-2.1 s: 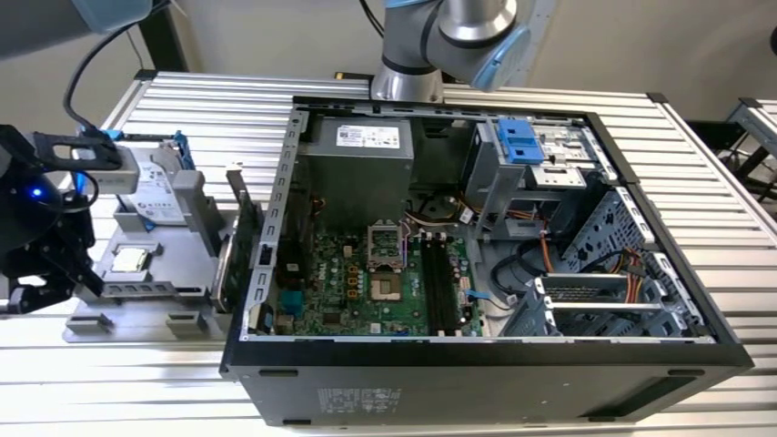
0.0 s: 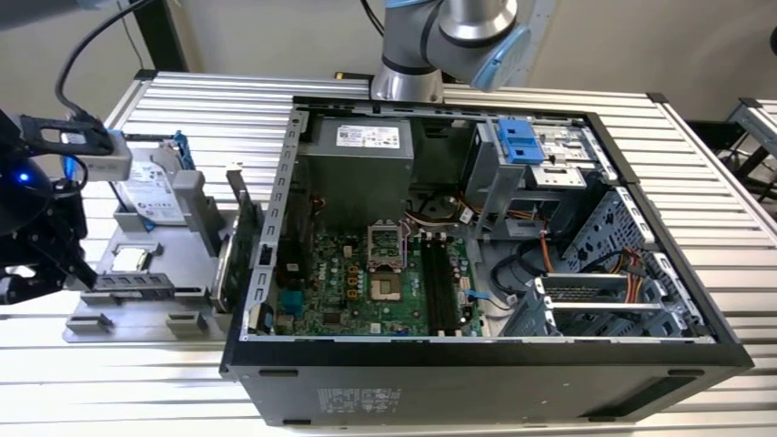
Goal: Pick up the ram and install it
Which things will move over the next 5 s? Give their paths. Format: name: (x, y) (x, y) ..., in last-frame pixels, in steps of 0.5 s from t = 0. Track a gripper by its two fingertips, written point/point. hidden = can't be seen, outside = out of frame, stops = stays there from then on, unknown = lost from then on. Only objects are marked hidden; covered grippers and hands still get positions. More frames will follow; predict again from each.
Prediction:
RAM stick: (102, 282) (98, 279) (96, 277) (93, 275) (91, 273) (89, 271) (87, 268) (84, 265) (82, 262) (80, 259) (77, 255)
gripper: (79, 283)/(79, 283) (77, 281)/(77, 281) (75, 279)/(75, 279) (73, 277)/(73, 277) (71, 275)/(71, 275) (69, 272)/(69, 272) (66, 269)/(66, 269) (63, 266)/(63, 266) (60, 263)/(60, 263) (57, 260)/(57, 260) (55, 257)/(55, 257)

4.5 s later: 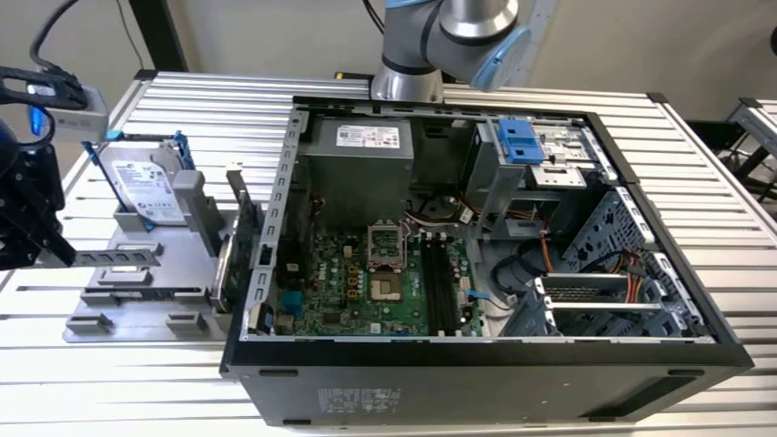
RAM stick: (80, 259) (77, 255) (75, 252) (71, 248) (68, 245) (64, 241) (60, 237) (55, 233) (50, 227) (45, 222) (40, 217)
gripper: (57, 260)/(57, 260) (55, 257)/(55, 257) (52, 254)/(52, 254) (48, 250)/(48, 250) (45, 246)/(45, 246) (42, 243)/(42, 243) (38, 239)/(38, 239) (34, 234)/(34, 234) (29, 229)/(29, 229) (23, 222)/(23, 222) (18, 217)/(18, 217)

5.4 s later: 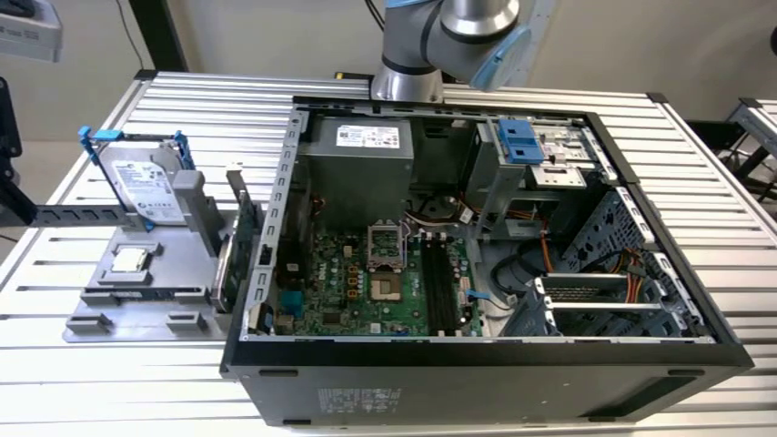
RAM stick: (39, 216) (41, 216) (50, 216) (66, 216) (82, 216) (92, 216) (93, 215) (95, 214) (96, 213) (99, 212) (109, 212)
gripper: (17, 215)/(17, 215) (17, 215)/(17, 215) (25, 215)/(25, 215) (41, 216)/(41, 216) (57, 216)/(57, 216) (71, 216)/(71, 216) (76, 216)/(76, 216) (76, 216)/(76, 216) (76, 215)/(76, 215) (73, 212)/(73, 212) (81, 212)/(81, 212)

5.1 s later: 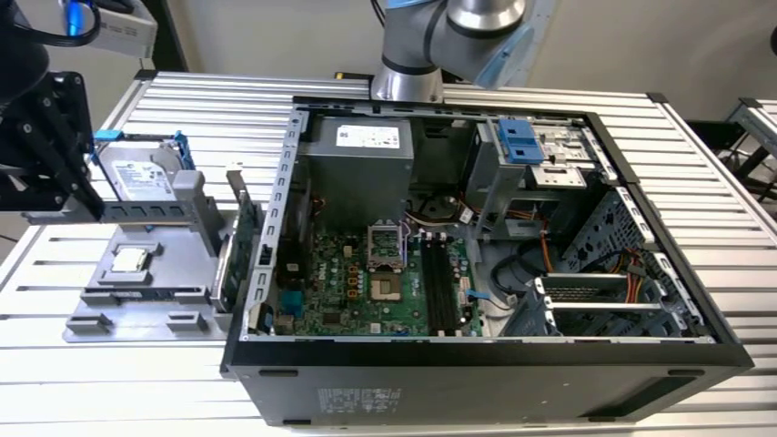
RAM stick: (110, 212) (124, 212) (138, 212) (153, 212) (168, 212) (184, 213) (198, 214) (212, 214) (227, 214) (241, 214) (257, 214)
gripper: (84, 212)/(84, 212) (98, 212)/(98, 212) (114, 212)/(114, 212) (130, 212)/(130, 212) (145, 212)/(145, 212) (161, 212)/(161, 212) (176, 213)/(176, 213) (191, 213)/(191, 213) (206, 213)/(206, 213) (221, 213)/(221, 213) (236, 213)/(236, 213)

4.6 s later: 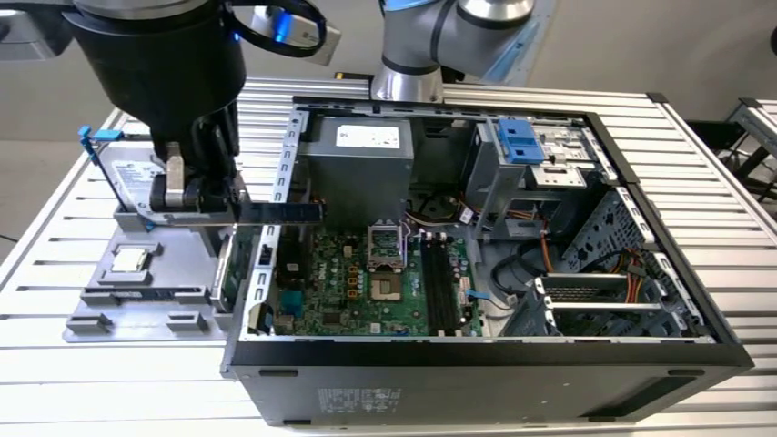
RAM stick: (244, 214) (260, 214) (276, 214) (292, 214) (306, 214) (321, 214) (336, 214) (351, 214) (367, 214) (382, 214) (401, 214)
gripper: (224, 213)/(224, 213) (239, 213)/(239, 213) (255, 214)/(255, 214) (271, 214)/(271, 214) (287, 214)/(287, 214) (303, 214)/(303, 214) (318, 214)/(318, 214) (333, 214)/(333, 214) (348, 215)/(348, 215) (364, 215)/(364, 215) (380, 215)/(380, 215)

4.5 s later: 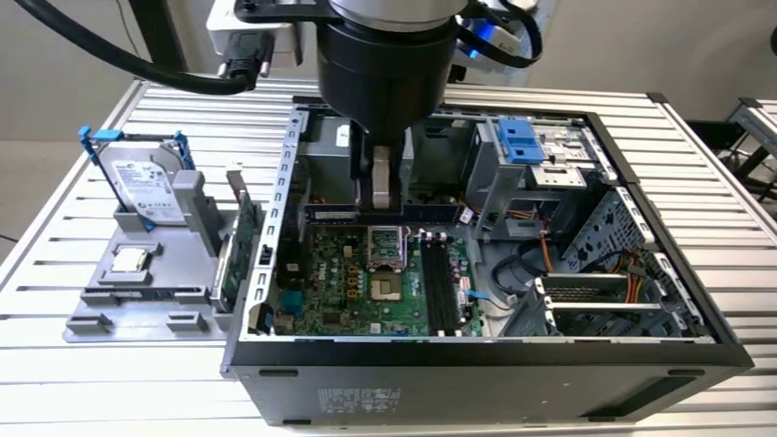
RAM stick: (382, 214) (401, 214) (419, 214) (437, 215) (454, 215) (468, 215) (481, 215) (493, 215) (500, 215) stops
gripper: (364, 215)/(364, 215) (380, 215)/(380, 215) (403, 215)/(403, 215) (421, 215)/(421, 215) (436, 216)/(436, 216) (449, 216)/(449, 216) (462, 216)/(462, 216) (474, 216)/(474, 216) (484, 216)/(484, 216) stops

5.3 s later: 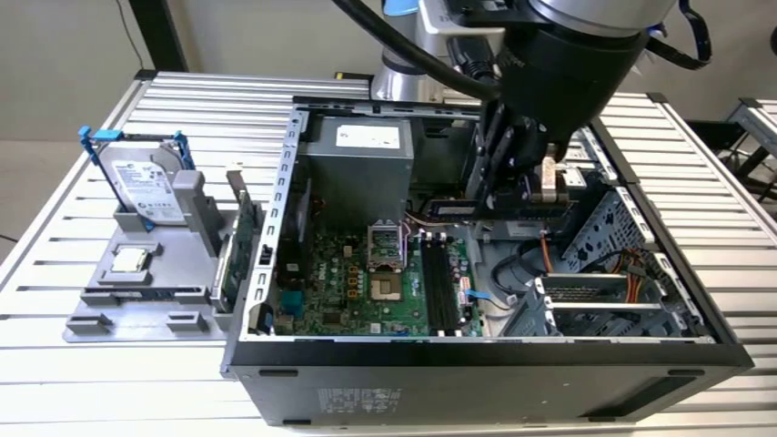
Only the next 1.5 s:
RAM stick: (500, 210) (498, 202) (496, 194) (494, 186)
gripper: (484, 211)/(484, 211) (482, 204)/(482, 204) (479, 196)/(479, 196) (477, 188)/(477, 188)

